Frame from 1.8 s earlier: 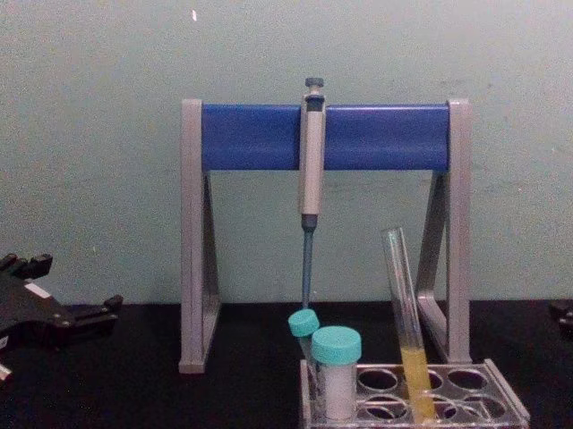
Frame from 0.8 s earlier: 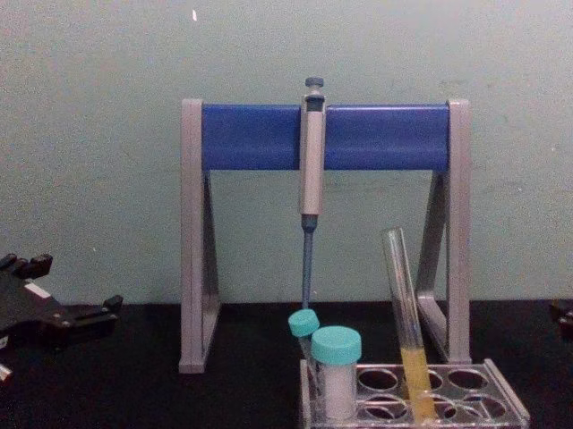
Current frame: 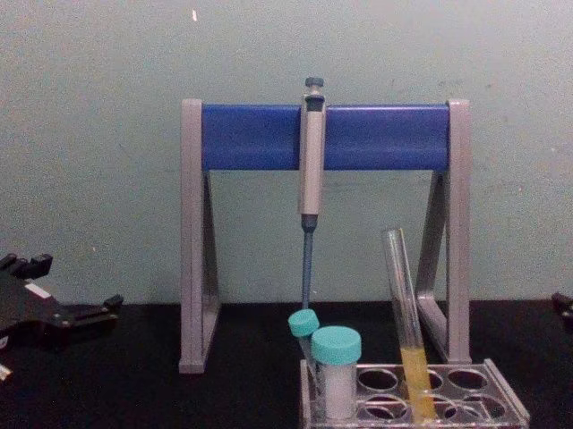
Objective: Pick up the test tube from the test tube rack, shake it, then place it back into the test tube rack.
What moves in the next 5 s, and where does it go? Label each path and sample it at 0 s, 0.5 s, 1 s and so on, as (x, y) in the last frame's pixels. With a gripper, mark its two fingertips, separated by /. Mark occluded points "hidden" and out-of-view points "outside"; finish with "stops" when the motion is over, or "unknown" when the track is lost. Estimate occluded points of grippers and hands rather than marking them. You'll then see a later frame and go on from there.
robot's right gripper: (559, 299)/outside (533, 235)/outside (459, 228)/(517, 183) (403, 247)/(458, 214) (379, 272)/(434, 245) (371, 290)/(425, 261) (369, 292)/(423, 263) (369, 291)/(422, 263) (380, 284)/(411, 268) (392, 279)/(405, 273) (392, 279)/(405, 272)

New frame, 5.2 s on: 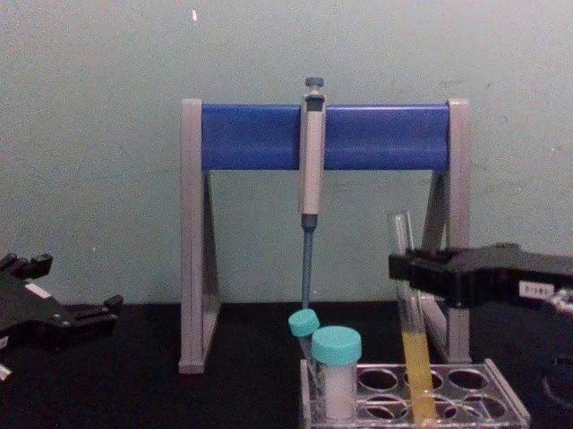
glass test tube with yellow liquid: (413, 320) (432, 268) (451, 216) (458, 207) (457, 226) (539, 240) (506, 174) (477, 192) (503, 217) (523, 199) (439, 206)
robot's right gripper: (396, 262)/(409, 257) (421, 172)/(434, 168) (452, 134)/(466, 129) (442, 136)/(456, 131) (453, 156)/(462, 151) (520, 179)/(532, 170) (495, 117)/(510, 111) (461, 114)/(472, 113) (519, 158)/(530, 153) (507, 143)/(522, 136) (430, 147)/(443, 141)

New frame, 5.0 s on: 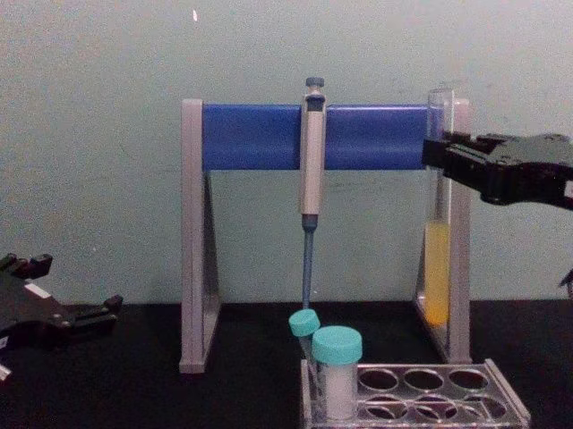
glass test tube with yellow liquid: (439, 206) (510, 235) (489, 219) (469, 203) (463, 212) (447, 236) (428, 259) (421, 283) (415, 308) (413, 325) (414, 332)
robot's right gripper: (430, 147)/(443, 141) (493, 171)/(505, 163) (499, 132)/(514, 125) (462, 117)/(475, 115) (476, 143)/(487, 140) (441, 176)/(452, 171) (421, 197)/(433, 192) (411, 222)/(423, 216) (406, 248)/(417, 242) (401, 268)/(412, 262) (401, 275)/(412, 269)

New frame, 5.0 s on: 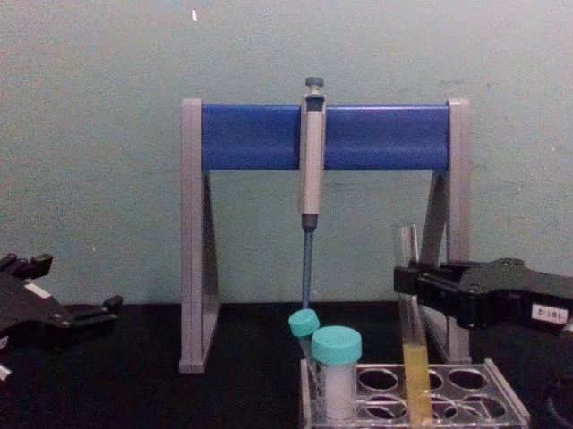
robot's right gripper: (401, 275)/(412, 269) (401, 274)/(412, 268) (387, 279)/(418, 261) (380, 285)/(428, 258) (421, 186)/(478, 170) (517, 243)/outside (527, 297)/outside (527, 294)/outside stops

